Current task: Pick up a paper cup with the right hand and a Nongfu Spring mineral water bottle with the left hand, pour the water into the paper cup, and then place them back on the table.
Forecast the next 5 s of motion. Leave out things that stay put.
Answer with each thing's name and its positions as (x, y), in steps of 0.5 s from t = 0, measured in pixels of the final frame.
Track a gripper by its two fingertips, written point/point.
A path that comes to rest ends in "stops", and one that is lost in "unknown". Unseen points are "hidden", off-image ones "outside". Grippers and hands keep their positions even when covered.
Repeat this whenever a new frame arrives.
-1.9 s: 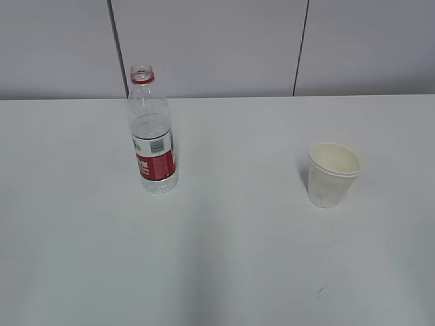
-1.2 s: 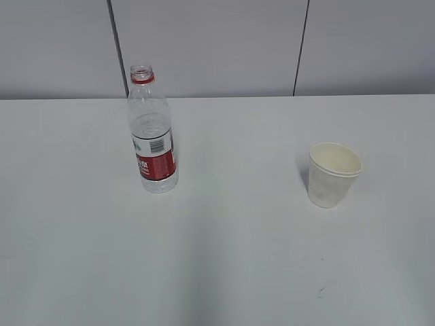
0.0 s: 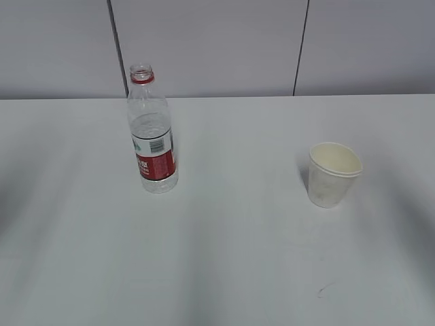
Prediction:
robot's left gripper: outside outside/(4, 86) outside/(9, 82) outside/(13, 81) outside/(17, 82) outside/(17, 82) outside/(12, 60) outside/(13, 61) (15, 97)/(33, 101) (33, 111)/(53, 116) (68, 131)/(102, 145)
robot's right gripper: outside (419, 121)/outside (378, 188)/(419, 177) (359, 220)/(396, 212) (357, 220)/(394, 212) (343, 198)/(379, 193) (326, 189)/(359, 184) (315, 182)/(346, 177) (311, 178)/(341, 173) stops

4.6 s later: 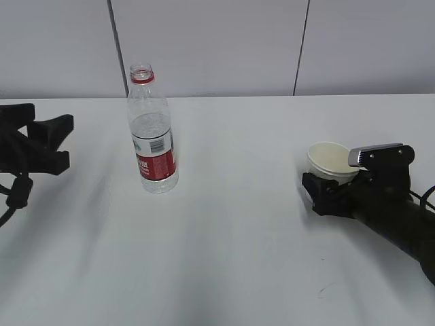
clear water bottle with red label: (153, 134) (153, 134) (153, 134) (153, 134) (153, 132) (152, 131) (154, 131) (157, 131) (154, 129) (148, 129) (142, 129)
white paper cup: (330, 173) (330, 173) (330, 173) (330, 173) (330, 173) (330, 173) (325, 175) (296, 184) (272, 182) (253, 178) (233, 174)
robot's left gripper: (38, 113)/(65, 122) (78, 138)/(111, 151) (94, 152)/(125, 164) (117, 162)/(144, 175) (134, 148)/(160, 158) (149, 141)/(174, 149) (158, 146)/(174, 152) (157, 144)/(173, 153) (149, 139)/(165, 152) (137, 131)/(150, 149) (133, 128)/(145, 148)
robot's right gripper: (309, 179)/(340, 173) (309, 179)/(340, 173) (312, 179)/(338, 174) (312, 179)/(337, 174) (312, 179)/(337, 174) (312, 179)/(337, 174) (309, 180)/(334, 174) (278, 193)/(298, 180) (259, 192)/(277, 178) (235, 193)/(251, 177) (214, 181)/(229, 166)

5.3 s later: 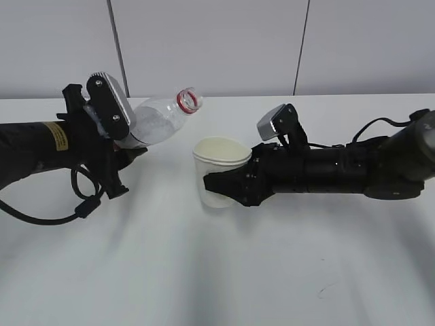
clear water bottle with red label: (138, 129) (129, 125) (124, 120) (121, 116) (119, 112) (119, 110) (118, 107) (117, 103) stops
white paper cup: (221, 171) (215, 170) (207, 165) (197, 169) stops
robot's left gripper: (131, 125)/(142, 147) (120, 118)/(129, 141) (114, 109)/(123, 132) (109, 105)/(117, 128) (108, 93)/(116, 117) (109, 90)/(114, 114) (107, 86)/(111, 110) (104, 80)/(108, 104) (103, 80)/(107, 104) stops
robot's right gripper: (210, 180)/(223, 165) (205, 179)/(216, 165) (202, 171)/(212, 157) (187, 180)/(198, 163) (190, 178)/(201, 163) stops

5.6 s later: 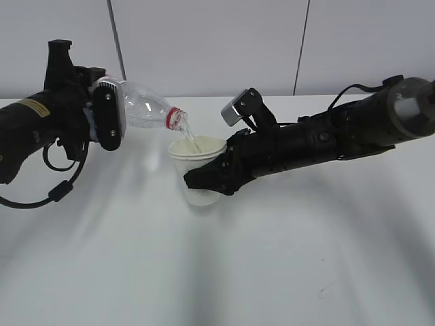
clear water bottle with red label: (116, 101) (116, 99) (115, 99) (115, 99) (117, 101) (115, 96) (109, 87) (105, 84) (106, 88) (108, 93) (110, 97)
white paper cup: (199, 170) (200, 170) (200, 170) (200, 169) (199, 164) (201, 158) (206, 149) (216, 139) (233, 128) (255, 117) (274, 114)
robot's left gripper: (102, 76)/(105, 99) (102, 75)/(105, 99) (102, 75)/(105, 98) (98, 74)/(102, 98) (107, 84)/(113, 108) (94, 90)/(108, 110) (90, 94)/(111, 107) (94, 103)/(115, 114) (94, 104)/(116, 113) (96, 104)/(118, 112) (100, 112)/(121, 119)
robot's right gripper: (191, 178)/(203, 162) (191, 178)/(203, 162) (191, 178)/(203, 163) (192, 178)/(203, 163) (191, 172)/(202, 156) (192, 165)/(204, 149) (196, 152)/(211, 139) (203, 144)/(219, 131) (219, 133)/(236, 122) (249, 119)/(267, 110) (268, 114)/(286, 105)

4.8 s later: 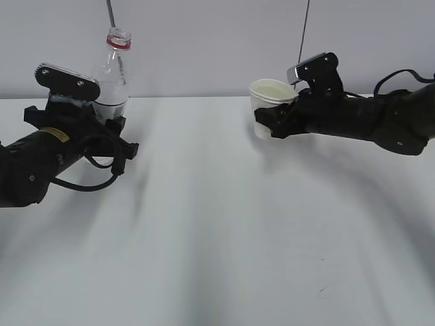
white paper cup: (272, 109) (278, 123) (289, 125) (294, 127) stops
robot's right gripper: (262, 114)/(280, 104) (269, 127)/(286, 118) (281, 130)/(298, 121) (282, 134)/(299, 125) (281, 133)/(298, 125) (279, 133)/(301, 123) (278, 134)/(301, 123) (281, 140)/(303, 130) (278, 147)/(299, 137) (282, 153)/(304, 143) (291, 152)/(314, 142)

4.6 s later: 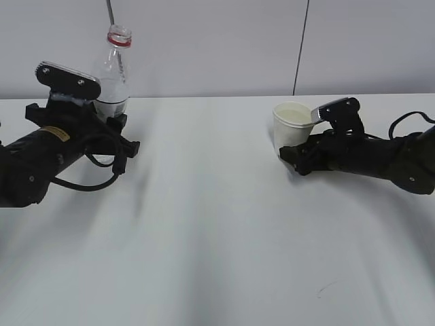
clear water bottle with red label: (111, 96) (112, 101) (110, 103) (109, 101) (111, 101) (114, 108) (111, 109) stops
robot's left gripper: (101, 111)/(122, 118) (102, 114)/(123, 122) (102, 118)/(123, 123) (99, 117)/(120, 120) (108, 117)/(128, 120) (112, 122)/(132, 124) (105, 123)/(135, 126) (93, 109)/(125, 112) (85, 74)/(120, 78) (68, 41)/(107, 46) (58, 38)/(98, 44)
robot's right gripper: (283, 154)/(305, 145) (294, 153)/(318, 143) (302, 144)/(327, 134) (317, 130)/(345, 120) (325, 118)/(355, 109) (327, 115)/(357, 107) (328, 110)/(358, 102) (338, 96)/(371, 89) (348, 81)/(383, 75) (350, 76)/(385, 71) (359, 71)/(396, 66)

